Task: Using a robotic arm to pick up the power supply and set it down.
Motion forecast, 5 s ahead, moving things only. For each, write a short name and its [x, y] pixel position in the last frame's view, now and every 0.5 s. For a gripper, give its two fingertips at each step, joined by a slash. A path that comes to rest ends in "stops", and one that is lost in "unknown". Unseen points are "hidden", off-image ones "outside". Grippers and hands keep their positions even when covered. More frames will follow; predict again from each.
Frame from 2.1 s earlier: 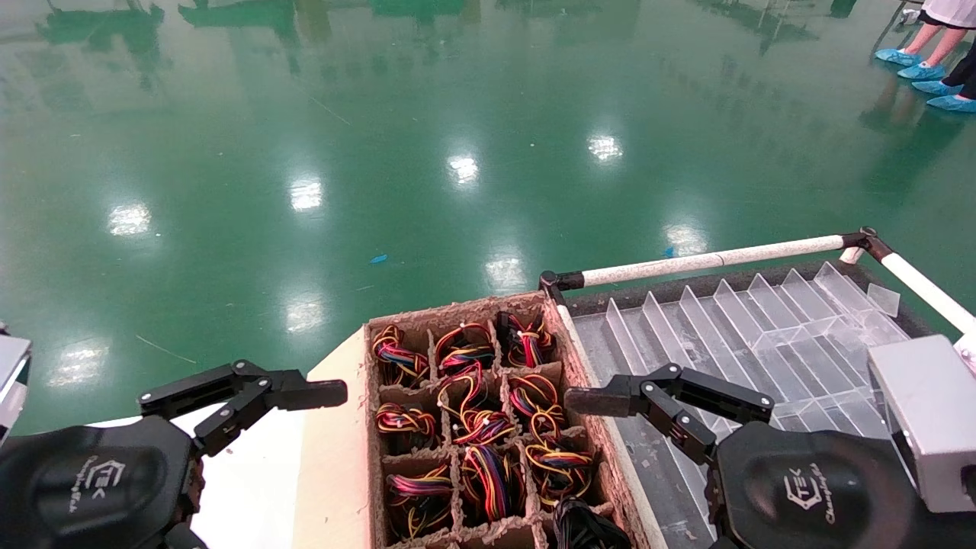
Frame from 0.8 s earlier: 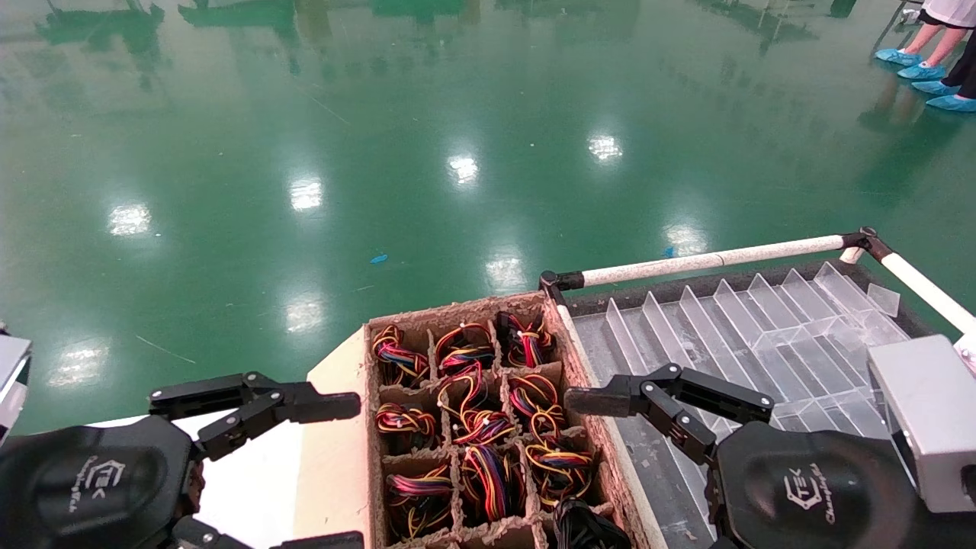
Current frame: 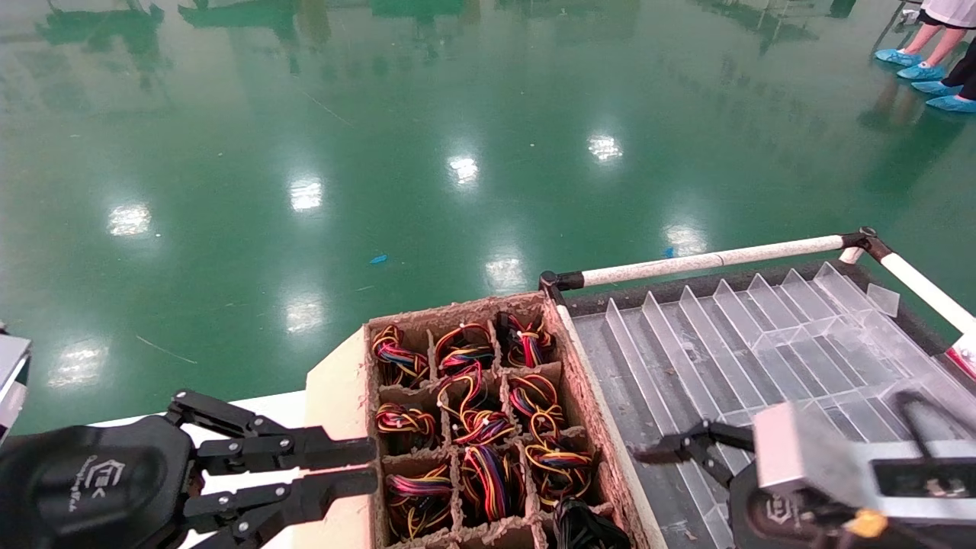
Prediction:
grey power supply with black cables: [587, 537] [587, 537] [587, 537] [587, 537] [586, 535] [576, 520] [556, 480] [551, 384] [569, 251] [617, 269] [645, 271]
robot's left gripper: [373, 482]/[373, 441] [375, 465]/[375, 456] [375, 465]/[375, 456] [375, 465]/[375, 456] [375, 465]/[375, 456] [374, 472]/[374, 449] [368, 506]/[367, 422] [350, 546]/[352, 398] outside/[345, 390] stops
robot's right gripper: outside/[624, 480] outside/[614, 489] outside/[607, 497] outside/[607, 516] [607, 537]/[606, 524] [587, 466]/[587, 460] [570, 327]/[571, 321] [606, 174]/[608, 167] [681, 74]/[684, 67] [724, 95]/[727, 89] [704, 129]/[706, 124]

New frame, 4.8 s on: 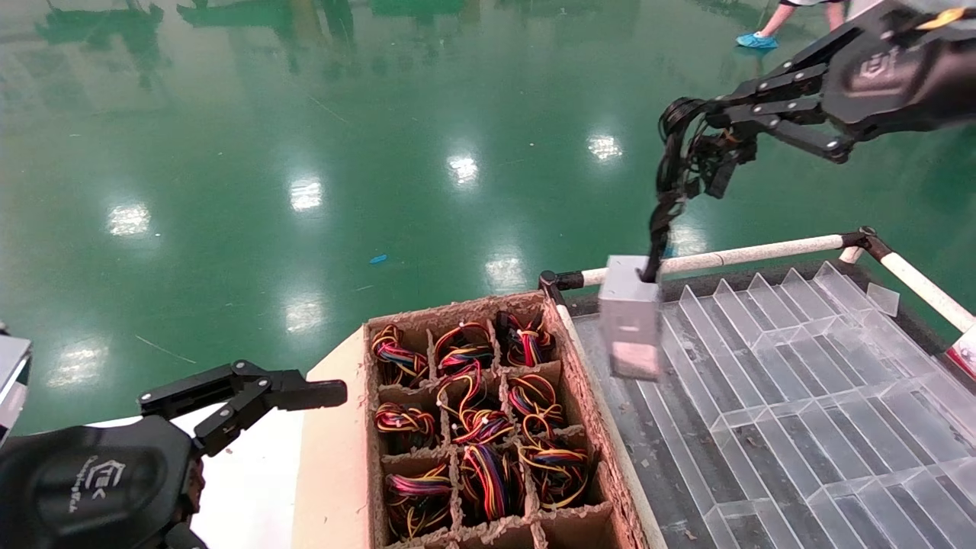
grey power supply with black cables: [645, 281] [645, 257] [637, 227] [614, 256] [597, 274] [603, 283] [613, 291] [615, 296] [614, 300] stops
robot's right gripper: [717, 121]/[718, 116] [694, 115]/[695, 110] [681, 105]/[682, 100] [648, 121]/[649, 116] [632, 143]/[633, 139] [645, 158]/[646, 154] [663, 169]/[665, 164] [670, 172]/[671, 168] [650, 194]/[653, 181] [624, 225]/[634, 190] [592, 251]/[613, 199]

